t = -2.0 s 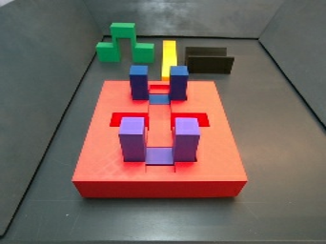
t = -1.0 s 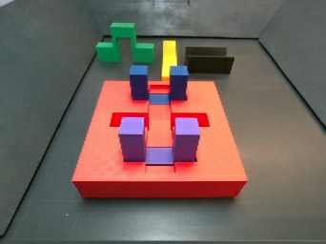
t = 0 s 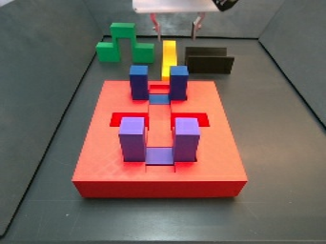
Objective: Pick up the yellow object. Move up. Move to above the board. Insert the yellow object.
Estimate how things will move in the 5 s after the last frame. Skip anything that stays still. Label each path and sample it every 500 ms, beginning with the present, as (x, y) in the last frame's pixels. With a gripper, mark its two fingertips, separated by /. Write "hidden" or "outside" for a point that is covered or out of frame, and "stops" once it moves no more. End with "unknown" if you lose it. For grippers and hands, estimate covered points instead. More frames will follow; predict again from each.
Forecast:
yellow bar: (169, 60) (169, 60) (169, 60) (169, 60) (169, 60) (169, 60) (167, 60) (167, 60) (166, 61) (166, 53) (168, 21)
gripper: (192, 39)/(160, 40) (190, 49)/(159, 50) (188, 57)/(158, 58) (185, 62)/(156, 62) (184, 64)/(154, 63) (183, 65)/(153, 65) (173, 67)/(160, 66) (173, 66)/(160, 66) (173, 68)/(160, 68) (174, 60)/(160, 60) (175, 20)/(159, 20)

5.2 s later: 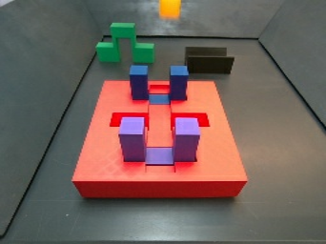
yellow bar: (170, 3) hidden hidden hidden hidden hidden (173, 42) (173, 67) (167, 81) (159, 87) (160, 90)
gripper: outside outside outside outside outside outside (186, 44)/(158, 43) (184, 71)/(158, 70) (178, 81)/(153, 80) (171, 85)/(147, 83) (170, 87)/(146, 85)

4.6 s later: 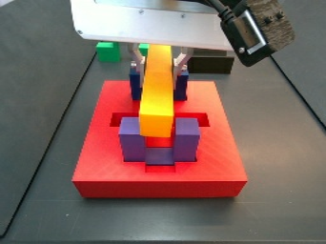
yellow bar: (158, 88) (160, 90) (158, 93) (160, 97) (162, 100) (160, 107) (162, 114) (161, 118) (161, 121) (161, 121) (162, 125)
gripper: (170, 85)/(146, 84) (170, 87)/(146, 86) (169, 90)/(145, 88) (170, 91)/(146, 90) (171, 96)/(148, 95) (169, 104)/(146, 102) (170, 111)/(148, 109) (170, 118)/(148, 116) (170, 119)/(148, 117) (169, 119)/(148, 117) (171, 121)/(149, 120)

